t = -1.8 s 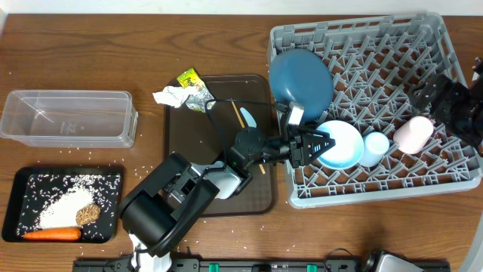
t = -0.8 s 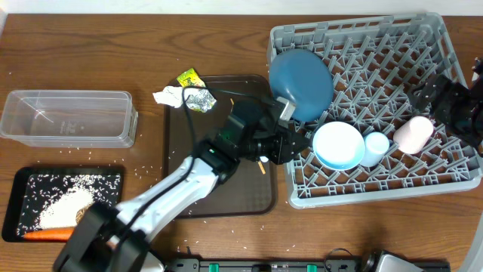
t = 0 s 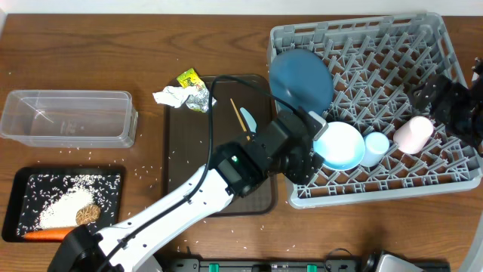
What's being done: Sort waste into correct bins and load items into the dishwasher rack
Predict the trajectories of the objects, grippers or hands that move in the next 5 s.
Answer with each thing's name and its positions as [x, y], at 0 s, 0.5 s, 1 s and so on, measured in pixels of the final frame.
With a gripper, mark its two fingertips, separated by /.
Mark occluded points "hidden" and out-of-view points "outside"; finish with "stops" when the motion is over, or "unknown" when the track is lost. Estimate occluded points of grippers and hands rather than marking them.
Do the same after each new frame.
light blue bowl: [338, 145] [338, 145] [338, 145] [338, 145] [338, 145] [337, 146] [337, 146] [337, 146] [337, 145] [336, 143] [328, 128]
robot's left gripper: [302, 142]/[324, 162] [308, 133]/[331, 154] [331, 144]/[346, 167] [344, 167]/[350, 193] [343, 167]/[347, 182] [346, 172]/[346, 173] [345, 172]/[345, 173] [342, 168]/[344, 176] [341, 165]/[345, 180] [343, 169]/[343, 170] [350, 155]/[350, 156]

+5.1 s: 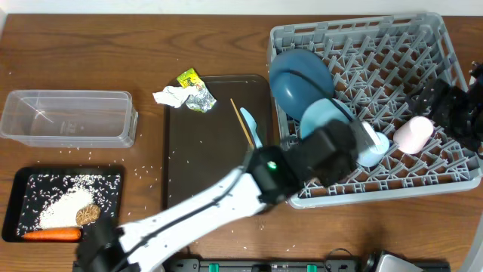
light blue bowl: [326, 124] [327, 89] [333, 120] [322, 133] [320, 137] [322, 140] [316, 141] [309, 141] stops
robot's left gripper: [348, 147]/[349, 148] [345, 91]/[346, 91] [356, 120]/[356, 120] [321, 127]/[321, 127] [327, 125]/[327, 125] [325, 130]/[326, 130] [322, 136]/[326, 123] [306, 132]/[311, 116] [295, 133]/[302, 114] [252, 156]/[267, 133] [210, 150]/[236, 136]

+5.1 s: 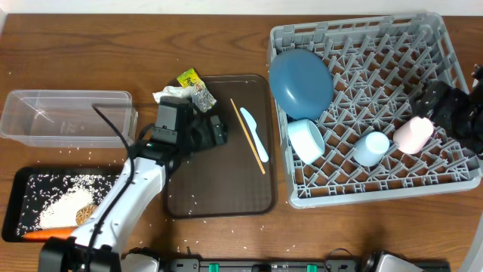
yellow and silver wrapper: [196, 91] [196, 91] [197, 91] [198, 91] [198, 90] [199, 88] [199, 87] [203, 88] [209, 90] stops
robot's left gripper: [197, 134]/[227, 127] [184, 104]/[209, 109] [199, 114]/[200, 114] [175, 93]/[198, 96] [189, 104]/[209, 105] [191, 108]/[209, 109] [192, 101]/[207, 101] [200, 105]/[201, 105] [187, 97]/[209, 97] [184, 99]/[214, 100] [207, 93]/[231, 102]

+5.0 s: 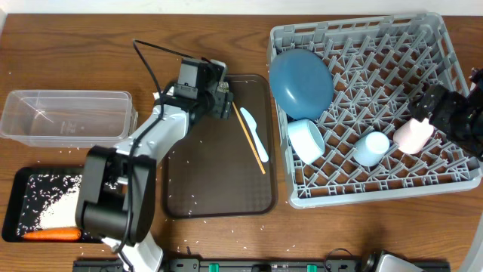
yellow and silver wrapper: [209, 90] [209, 90] hidden hidden [103, 111] [103, 120] stops
crumpled white napkin: [174, 96] [174, 96] hidden [176, 103] [176, 103] [176, 103] hidden hidden hidden hidden [109, 122]
robot's left gripper: [207, 93]/[231, 102] [218, 107]/[221, 108] [201, 95]/[202, 95] [153, 91]/[154, 91] [93, 88]/[117, 83] [142, 85]/[173, 84] [169, 99]/[192, 102] [177, 107]/[193, 110] [163, 88]/[164, 88] [94, 103]/[113, 99] [98, 90]/[138, 83]

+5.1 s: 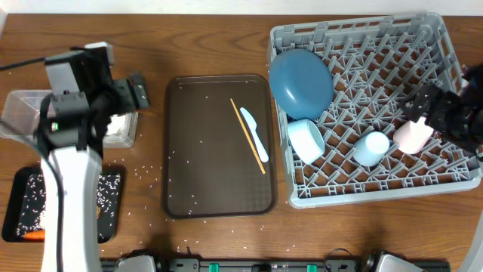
wooden chopstick: [248, 136] [248, 136] [248, 136] [248, 136] [248, 136] [248, 136] [248, 136] [247, 137] [245, 139] [242, 136] [259, 124]
robot's left gripper: [106, 87]/[147, 83] [124, 121]/[167, 119] [67, 159]/[110, 134] stops
robot's right gripper: [402, 103]/[439, 124] [351, 105]/[383, 107] [254, 121]/[276, 109] [224, 150]/[243, 139] [227, 150]/[245, 140] [223, 148]/[242, 138] [222, 141]/[243, 130] [233, 140]/[251, 132] [237, 139]/[241, 138] [243, 138]/[243, 138] [262, 107]/[262, 107]

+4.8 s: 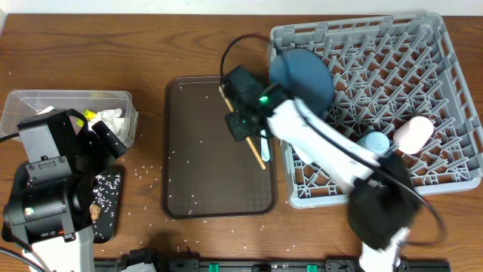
wooden chopstick: [242, 128] [283, 119] [324, 111] [355, 106] [343, 116] stops
robot's right gripper: [242, 125]/[242, 125] [330, 96]/[330, 96] [347, 107]/[347, 107] [357, 99]/[357, 99] [344, 103]/[363, 102] [283, 100]/[300, 94] [241, 141]/[253, 138] [249, 138]/[263, 136] [256, 131]/[269, 130] [251, 132]/[262, 132] [249, 133]/[252, 133]

